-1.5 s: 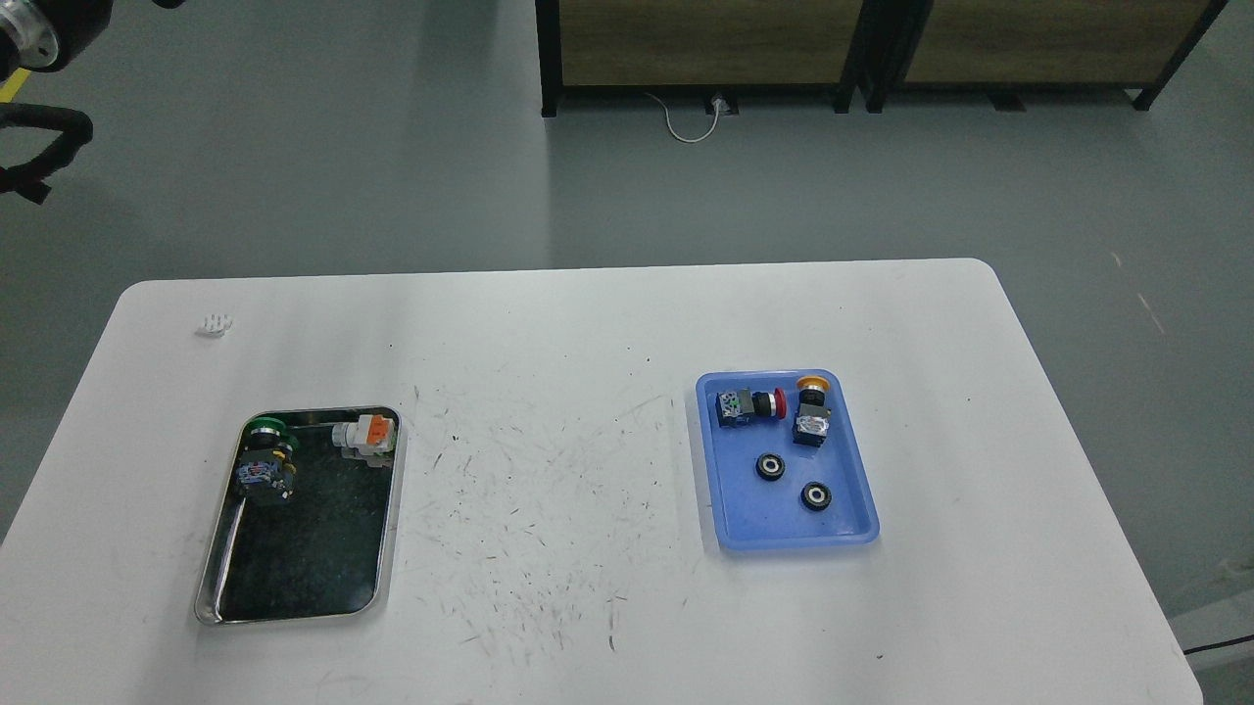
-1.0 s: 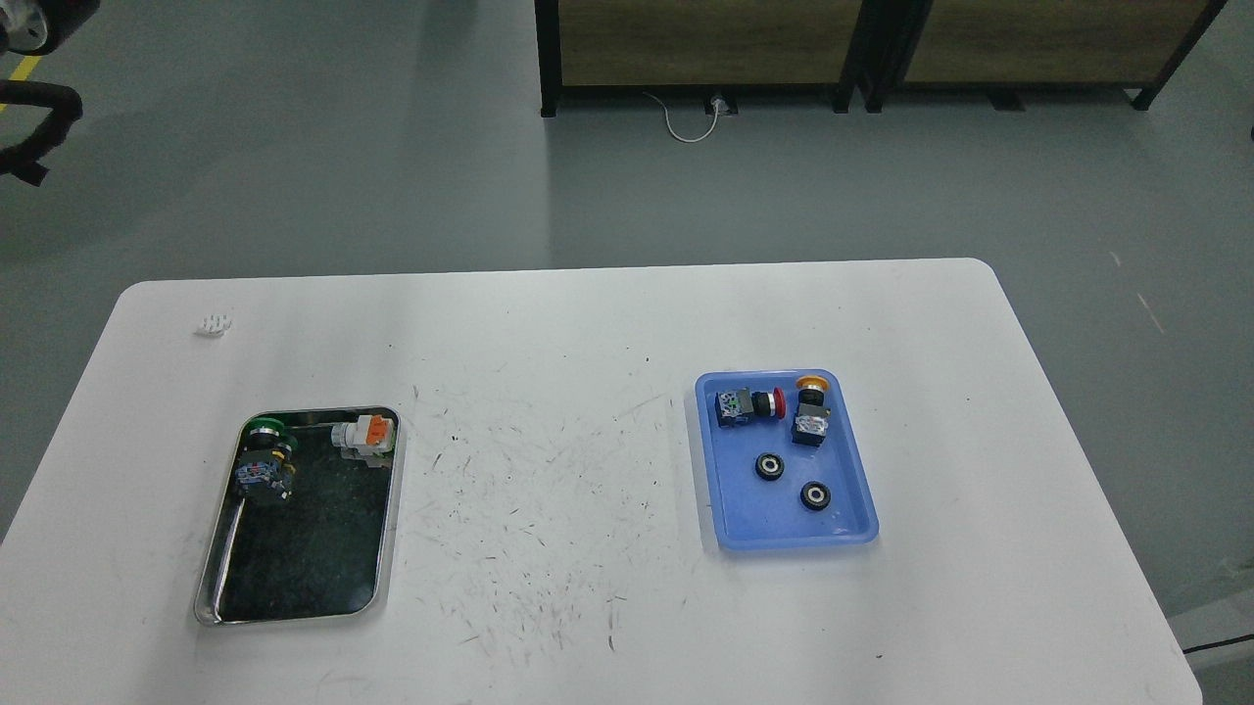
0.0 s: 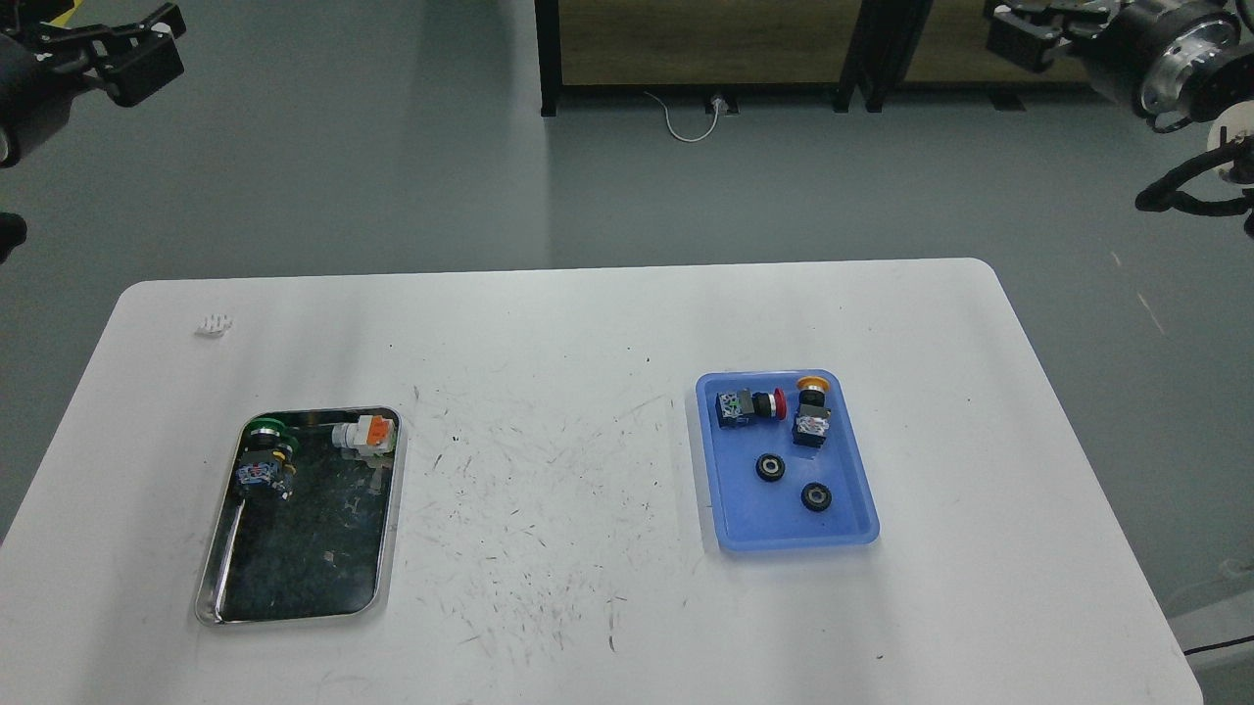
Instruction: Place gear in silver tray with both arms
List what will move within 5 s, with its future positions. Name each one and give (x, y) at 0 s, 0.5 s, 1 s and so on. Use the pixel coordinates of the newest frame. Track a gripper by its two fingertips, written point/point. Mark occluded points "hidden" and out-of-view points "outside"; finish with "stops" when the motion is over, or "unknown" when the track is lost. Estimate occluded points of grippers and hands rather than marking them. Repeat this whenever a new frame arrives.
small black gear: (770, 466) (770, 466) (770, 466) (770, 466) (770, 466) (770, 466) (770, 466) (770, 466) (760, 452) (739, 430) (608, 483)
robot's left gripper: outside/(158, 86) (145, 205)/(145, 286) (73, 278)/(66, 359) (35, 261)/(30, 344) (29, 255)/(24, 339) (21, 250)/(17, 334) (9, 243)/(5, 328) (2, 241)/outside outside outside outside
robot's right gripper: outside/(1034, 40) (869, 157)/(887, 230) (778, 348)/(821, 400) (740, 416)/(787, 456) (745, 425)/(788, 460) (759, 424)/(795, 456) (756, 423)/(787, 451) (751, 428)/(770, 445) (761, 427)/(773, 439) (722, 396)/(735, 408) (598, 441)/(612, 453)

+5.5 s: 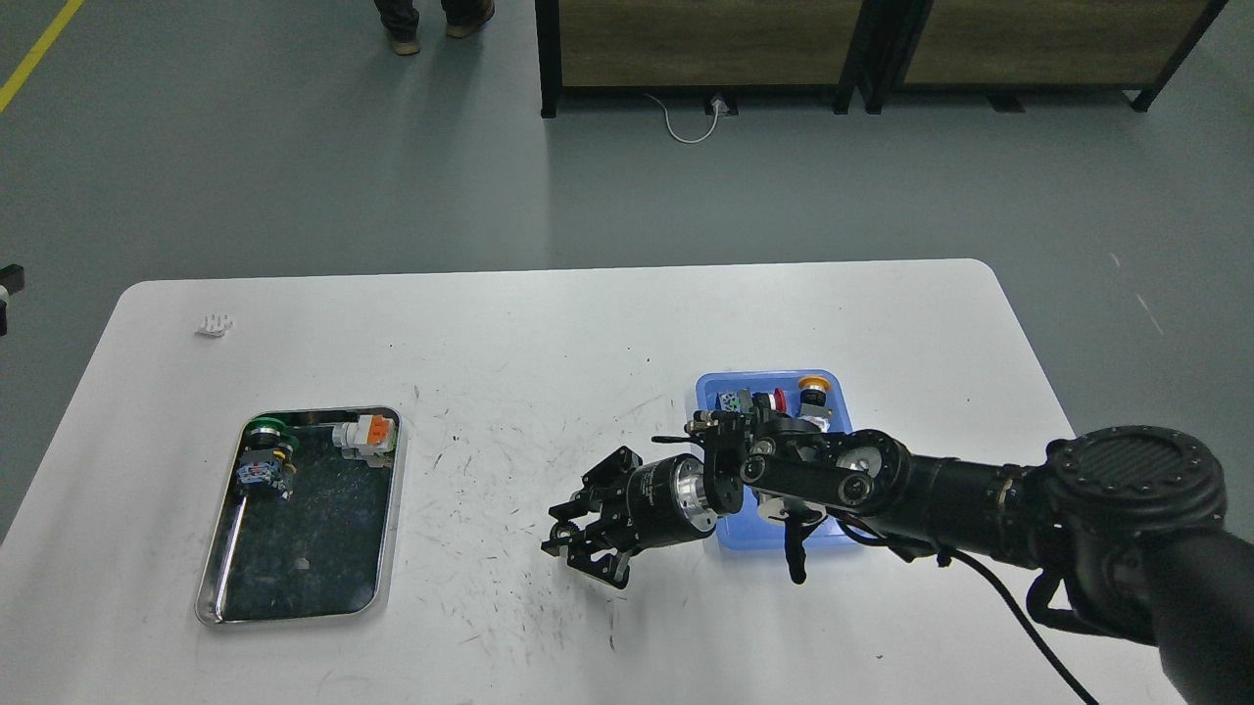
small black gear: (560, 533) (535, 542) (535, 542) (535, 542) (535, 542) (535, 542) (535, 542) (535, 542) (535, 542) (535, 536) (535, 526)
robot's left gripper: outside outside outside (161, 141)/(176, 223) (431, 355)/(420, 420) (534, 479)/(511, 534) (569, 512)/(542, 560) (556, 520)/(528, 564) (548, 521)/(528, 560) (548, 536)/(537, 555) (556, 533)/(551, 543)
robot's right gripper: (541, 494)/(566, 509) (514, 468)/(554, 496) (649, 316)/(680, 356) (889, 89)/(894, 152) (1012, 49)/(1010, 117) (1028, 51)/(1026, 120) (1037, 52)/(1035, 121) (1039, 50)/(1037, 119) (1040, 51)/(1038, 120) stops

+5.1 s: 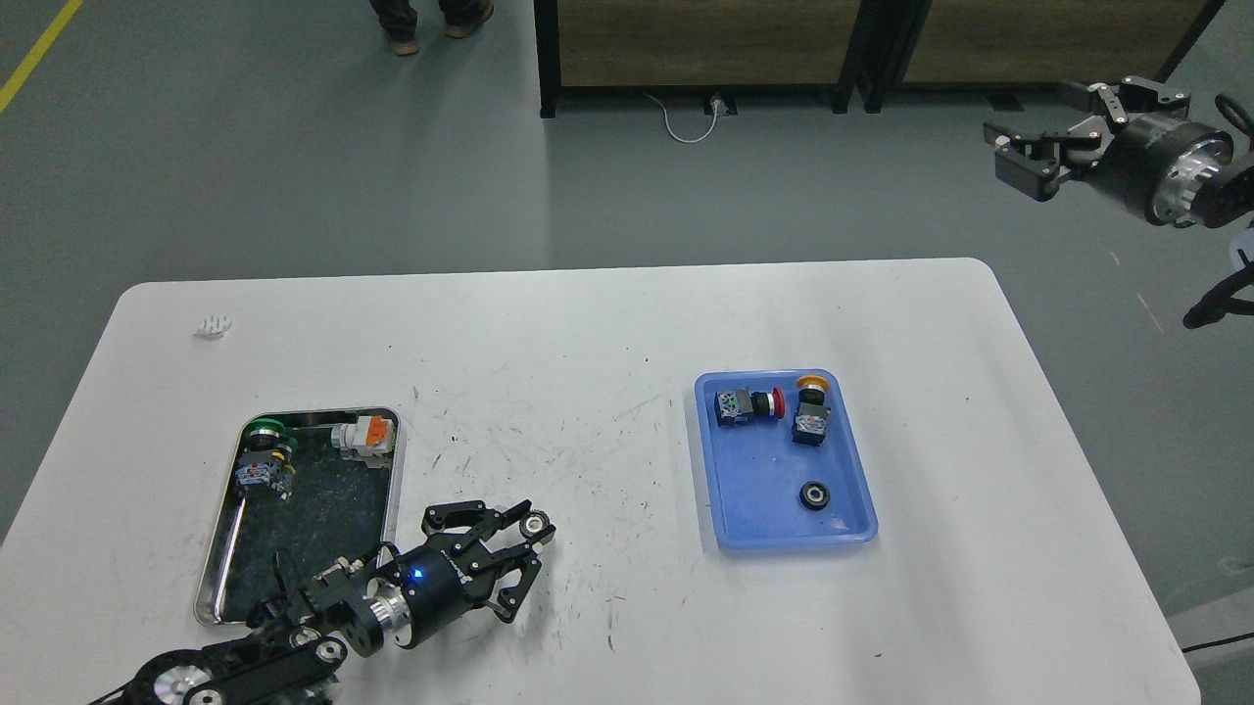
small black gear: (535, 525) (387, 482) (291, 536) (287, 567) (296, 576) stops
small black gear: (815, 495) (815, 495) (815, 495) (815, 495) (815, 495) (815, 495) (815, 495) (815, 495) (815, 495) (810, 489) (772, 463)
robot's left gripper: (550, 524)/(545, 535) (387, 458)/(381, 471) (305, 525)/(299, 541) (301, 546)/(286, 585) (292, 495)/(277, 559) (163, 263)/(168, 338) (96, 201)/(105, 280) (83, 180)/(93, 261) (70, 181)/(81, 262) (59, 177)/(70, 259) (58, 178)/(69, 259)
robot's right gripper: (1052, 49)/(1049, 119) (1046, 53)/(1043, 123) (1015, 65)/(1015, 132) (990, 73)/(992, 139) (878, 183)/(898, 238) (839, 324)/(870, 371) (805, 418)/(846, 456) (800, 452)/(841, 489) (793, 450)/(823, 477) (803, 459)/(816, 471) (775, 420)/(783, 429)

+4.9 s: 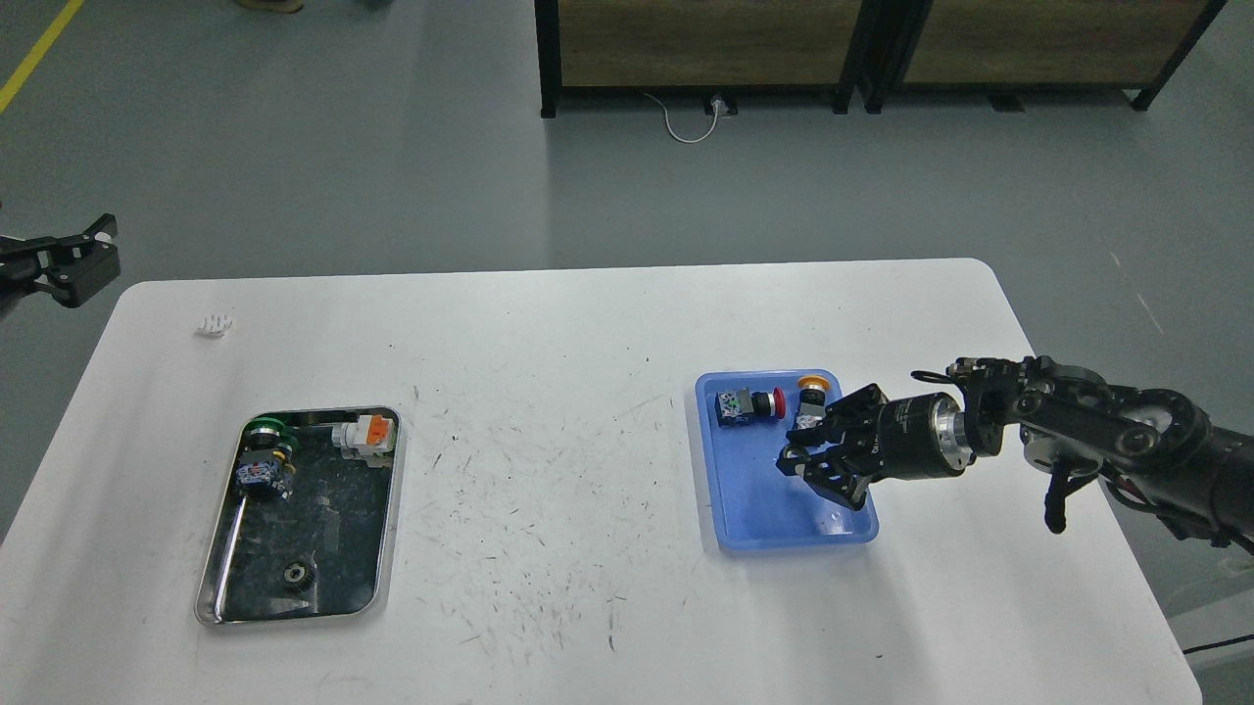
small black gear: (792, 456) (668, 496) (570, 539) (555, 550) stops
robot's left gripper: (57, 177)/(68, 258) (60, 183)/(70, 265) (57, 183)/(66, 265) (62, 188)/(72, 269) (165, 184)/(172, 262) (357, 286)/(342, 349) (494, 467)/(465, 517) (573, 503)/(543, 551) (574, 513)/(543, 558) (578, 528)/(545, 570) (579, 536)/(560, 563)
robot's right gripper: (786, 425)/(793, 433) (663, 452)/(671, 460) (538, 502)/(563, 518) (532, 465)/(575, 492) (637, 287)/(670, 329) (869, 53)/(876, 120) (1003, 4)/(999, 77) (1004, 18)/(1002, 90) (1012, 20)/(1009, 92) stops

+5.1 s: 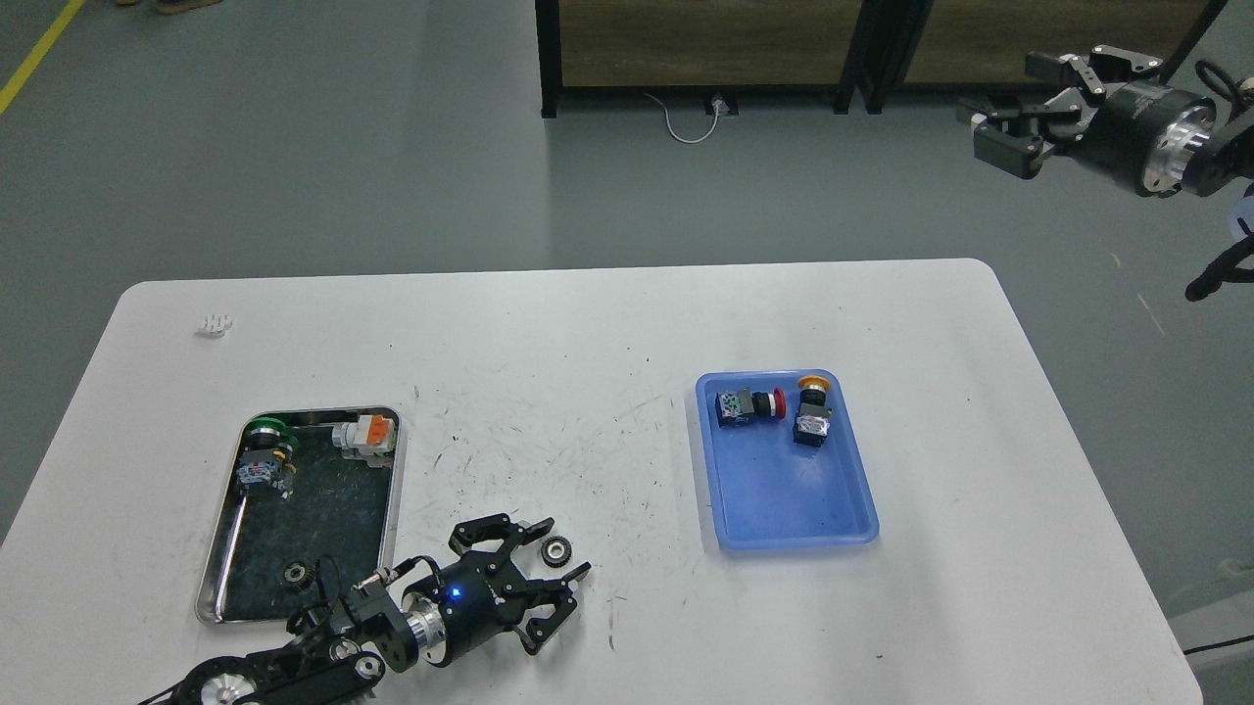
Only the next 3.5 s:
small black gear: (555, 550) (558, 554) (434, 449) (342, 497) (331, 515) stops
robot's left gripper: (579, 537)/(561, 561) (573, 546)/(565, 556) (458, 440)/(452, 454) (358, 480)/(351, 496) (343, 478)/(325, 525) (256, 349)/(249, 415) (121, 40)/(143, 133) outside
robot's right gripper: (1020, 19)/(1018, 92) (1019, 24)/(1017, 96) (1014, 28)/(1012, 101) (993, 37)/(993, 108) (986, 39)/(986, 110) outside/(1020, 69) outside/(1081, 4) outside

